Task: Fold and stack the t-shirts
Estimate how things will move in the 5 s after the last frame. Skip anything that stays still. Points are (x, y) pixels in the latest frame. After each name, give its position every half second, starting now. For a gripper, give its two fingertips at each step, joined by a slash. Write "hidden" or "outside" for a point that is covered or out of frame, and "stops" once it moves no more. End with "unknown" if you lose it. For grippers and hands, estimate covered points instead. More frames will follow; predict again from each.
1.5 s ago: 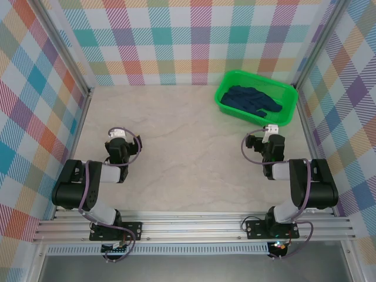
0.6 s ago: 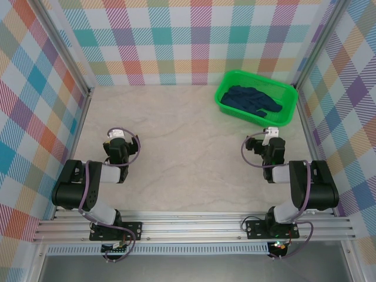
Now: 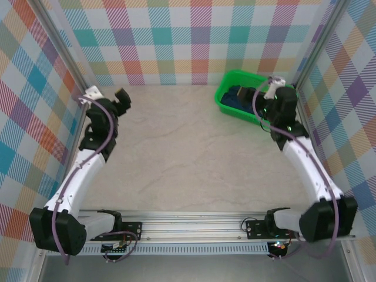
navy blue t-shirt: (249, 100) (249, 101) (248, 101) (247, 100) (242, 89) (228, 83) (182, 104) (165, 154) stops
green plastic basket: (256, 98) (256, 99) (256, 99) (256, 99) (256, 100) (256, 101) (256, 100) (257, 99) (262, 98) (274, 99) (275, 100)
robot's left gripper: (99, 105)/(119, 93) (130, 127)/(145, 115) (129, 129)/(144, 117) (128, 131)/(142, 119) (133, 126)/(147, 115) (143, 107)/(155, 96) (118, 111)/(131, 96) (141, 153)/(152, 142) (143, 153)/(154, 142) (144, 152)/(155, 141) (143, 156)/(154, 144)
robot's right gripper: (242, 90)/(262, 94) (212, 109)/(225, 115) (219, 102)/(234, 105) (227, 98)/(240, 101) (232, 105)/(232, 105) (239, 40)/(239, 40) (169, 86)/(169, 86) (197, 112)/(206, 116) (215, 114)/(222, 119) (238, 108)/(244, 115) (202, 121)/(211, 126)

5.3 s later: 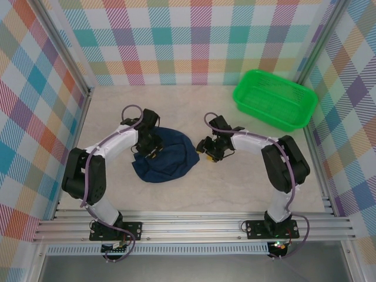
navy blue t-shirt: (165, 155) (162, 150) (163, 138) (172, 115) (176, 108) (181, 110) (184, 139) (184, 139) (184, 138) (182, 138) (181, 152)
robot's left gripper: (155, 154)/(159, 150) (148, 134)/(148, 134) (134, 94)/(134, 94) (128, 54)/(128, 54) (154, 17)/(154, 17) (174, 53)/(185, 44) (159, 147)/(169, 138) (172, 167)/(177, 157) (165, 142)/(165, 141) (149, 134)/(149, 134) (148, 132)/(148, 132)
robot's right gripper: (199, 152)/(207, 157) (195, 151)/(195, 151) (204, 130)/(204, 130) (222, 114)/(222, 114) (190, 134)/(190, 134) (158, 147)/(167, 147) (211, 126)/(220, 131) (213, 121)/(222, 125) (217, 124)/(217, 124) (223, 118)/(223, 118) (226, 130)/(226, 130)

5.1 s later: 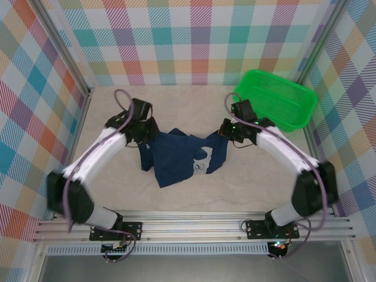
navy blue t-shirt: (181, 156) (181, 156) (178, 153) (176, 151) (171, 154) (163, 166) (163, 160) (162, 153) (165, 108) (168, 84) (169, 106)
robot's left gripper: (153, 132)/(153, 132) (146, 159)/(155, 154) (157, 183)/(163, 179) (157, 162)/(157, 162) (91, 127)/(91, 127) (105, 151)/(105, 151) (110, 151)/(110, 151) (116, 136)/(116, 136) (102, 35)/(102, 35) (106, 117)/(106, 117) (123, 183)/(123, 183)
robot's right gripper: (222, 132)/(222, 132) (216, 135)/(224, 139) (225, 138)/(234, 143) (228, 141)/(238, 146) (217, 138)/(227, 143) (184, 145)/(194, 150) (177, 153)/(188, 156) (188, 136)/(188, 136) (211, 43)/(211, 43) (208, 111)/(209, 111) (223, 156)/(231, 163)

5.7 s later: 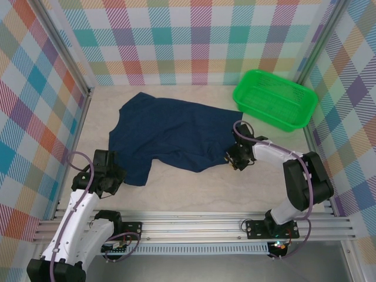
navy blue t-shirt: (172, 136) (172, 136) (172, 136) (174, 142) (177, 148) (177, 149) (176, 147) (178, 145) (178, 144) (178, 143) (172, 121)
robot's left gripper: (121, 177)/(121, 177) (121, 175)/(121, 175) (121, 174)/(121, 174) (115, 160)/(115, 160) (112, 167)/(112, 167) (115, 166)/(115, 166) (121, 164)/(121, 164) (122, 165)/(122, 165) (122, 166)/(123, 166) (123, 165)/(123, 165) (100, 99)/(100, 99)
robot's right gripper: (227, 160)/(231, 164) (224, 156)/(226, 158) (226, 154)/(226, 154) (232, 156)/(232, 156) (236, 183)/(240, 187) (231, 164)/(237, 168) (225, 139)/(231, 143) (245, 154)/(253, 161) (241, 178)/(247, 185) (242, 179)/(242, 179) (238, 102)/(238, 102)

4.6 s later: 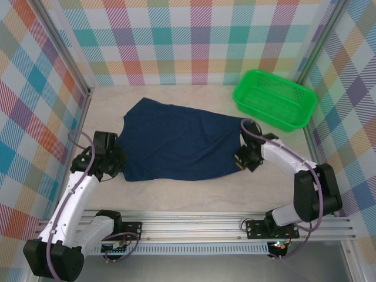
navy blue t-shirt: (177, 142) (171, 115) (148, 118) (153, 115) (149, 73) (157, 104) (168, 137) (175, 142) stops
robot's left gripper: (122, 159)/(123, 159) (88, 88)/(88, 88) (39, 42)/(39, 41) (87, 35)/(87, 35) outside (114, 140)/(114, 140) (130, 184)/(130, 184) (130, 184)/(130, 184) (123, 191)/(123, 190) (113, 201)/(119, 192) (120, 170)/(123, 165)
robot's right gripper: (239, 165)/(239, 165) (241, 93)/(241, 93) (251, 68)/(251, 68) (222, 63)/(222, 63) (243, 29)/(243, 29) (231, 126)/(231, 126) (242, 158)/(242, 158) (249, 177)/(249, 177) (248, 176)/(248, 176) (249, 173)/(252, 176) (240, 161)/(247, 165)

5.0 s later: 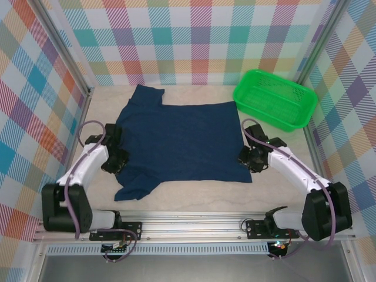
navy blue t-shirt: (175, 142) (171, 142) (161, 142) (161, 142) (168, 140) (172, 140) stops
robot's left gripper: (119, 171)/(123, 165) (115, 159)/(117, 156) (100, 148)/(106, 141) (122, 184)/(127, 180) (141, 189)/(145, 185) (155, 191)/(161, 184) (125, 199)/(130, 192) (119, 202)/(125, 195) (126, 199)/(126, 199) (133, 204)/(133, 204) (128, 195)/(128, 194)
robot's right gripper: (241, 161)/(247, 165) (224, 163)/(231, 167) (210, 159)/(216, 162) (208, 163)/(214, 167) (218, 156)/(224, 160) (226, 153)/(233, 156) (234, 160)/(242, 164) (233, 170)/(240, 175) (233, 171)/(240, 176) (239, 173)/(246, 179) (243, 173)/(249, 179)

